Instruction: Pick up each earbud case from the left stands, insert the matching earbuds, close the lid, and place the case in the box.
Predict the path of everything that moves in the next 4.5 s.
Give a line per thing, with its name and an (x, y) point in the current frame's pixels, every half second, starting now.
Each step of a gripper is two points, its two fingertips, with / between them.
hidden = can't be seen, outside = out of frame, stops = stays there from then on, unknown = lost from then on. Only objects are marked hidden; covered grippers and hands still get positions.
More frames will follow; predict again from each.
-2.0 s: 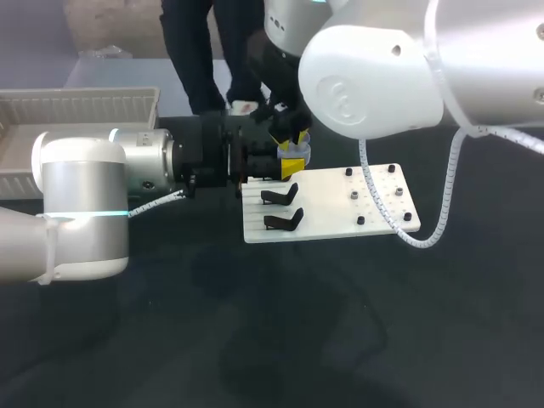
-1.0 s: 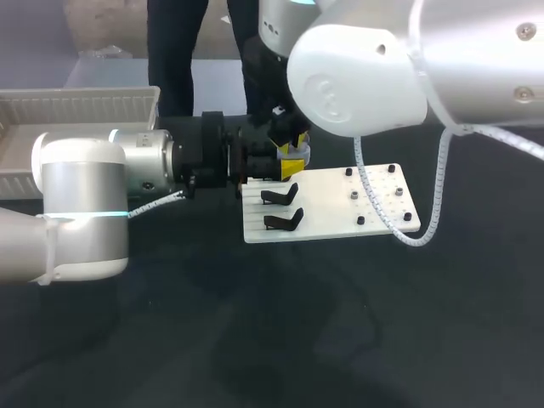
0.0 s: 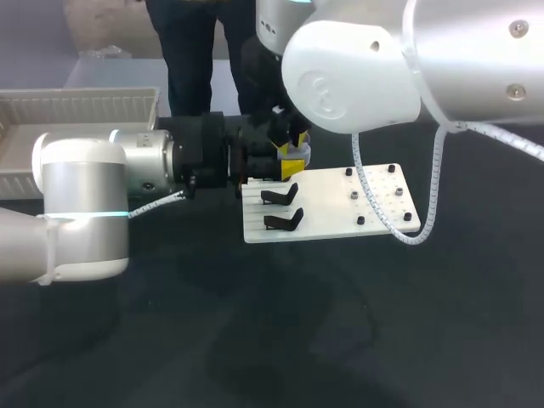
lavender earbud case: (294, 150) (294, 150) (294, 150) (294, 150) (294, 151) (295, 154) (244, 113) (149, 90) (99, 104) (112, 144)
robot's left gripper: (302, 151)/(303, 162) (303, 151)/(304, 162) (303, 151)/(304, 161) (302, 151)/(303, 161) (302, 151)/(303, 161) (303, 152)/(304, 162) (256, 111)/(258, 122) (148, 82)/(153, 93) (97, 105)/(103, 115) (101, 112)/(113, 126)
robot's right gripper: (285, 150)/(294, 144) (283, 152)/(296, 144) (283, 148)/(297, 139) (282, 111)/(298, 102) (288, 128)/(302, 121) (289, 136)/(306, 128) (302, 121)/(346, 114) (302, 149)/(356, 148) (300, 161)/(355, 161) (295, 158)/(351, 159)

